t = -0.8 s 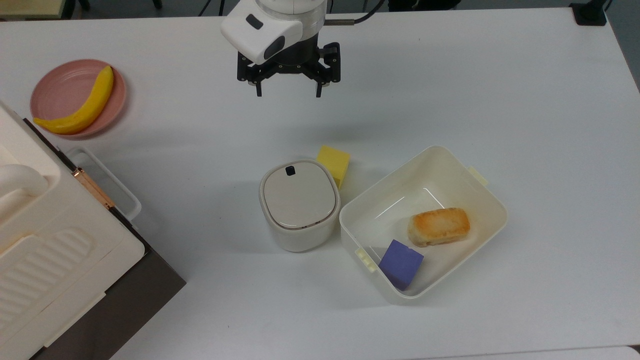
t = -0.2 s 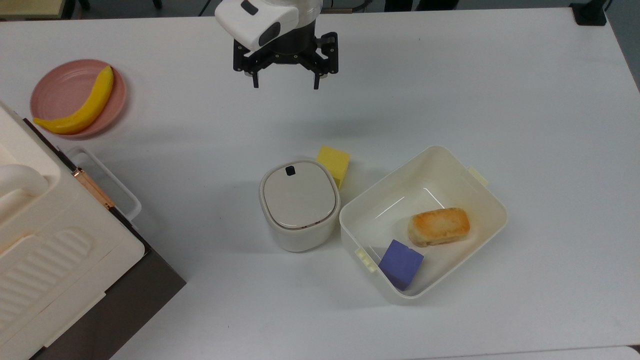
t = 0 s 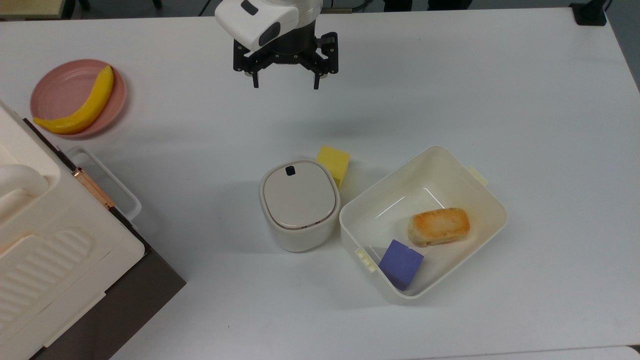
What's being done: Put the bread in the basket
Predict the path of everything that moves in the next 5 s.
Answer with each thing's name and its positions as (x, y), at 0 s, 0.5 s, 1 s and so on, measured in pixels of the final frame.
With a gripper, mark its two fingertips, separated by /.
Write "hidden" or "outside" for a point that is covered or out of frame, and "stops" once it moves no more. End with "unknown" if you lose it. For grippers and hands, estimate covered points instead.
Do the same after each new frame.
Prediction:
gripper: (258, 83)/(313, 84) (258, 83)/(312, 84) (260, 83)/(314, 85) (260, 84)/(314, 85) (260, 84)/(314, 85) (262, 84)/(316, 85) (262, 85)/(316, 85) (264, 86)/(317, 86) (285, 89)/(335, 86) (291, 121)/(338, 117) (317, 153)/(359, 151)

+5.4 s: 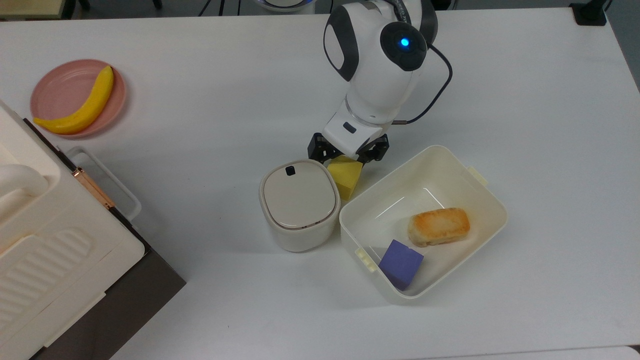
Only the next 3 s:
yellow block: (343, 177) (345, 187) stops
gripper: (321, 167)/(358, 167) (329, 171)/(336, 171) (332, 156)/(333, 156) (323, 147)/(351, 145) (347, 144)/(401, 140) (376, 191)/(425, 188) (376, 184)/(427, 182)

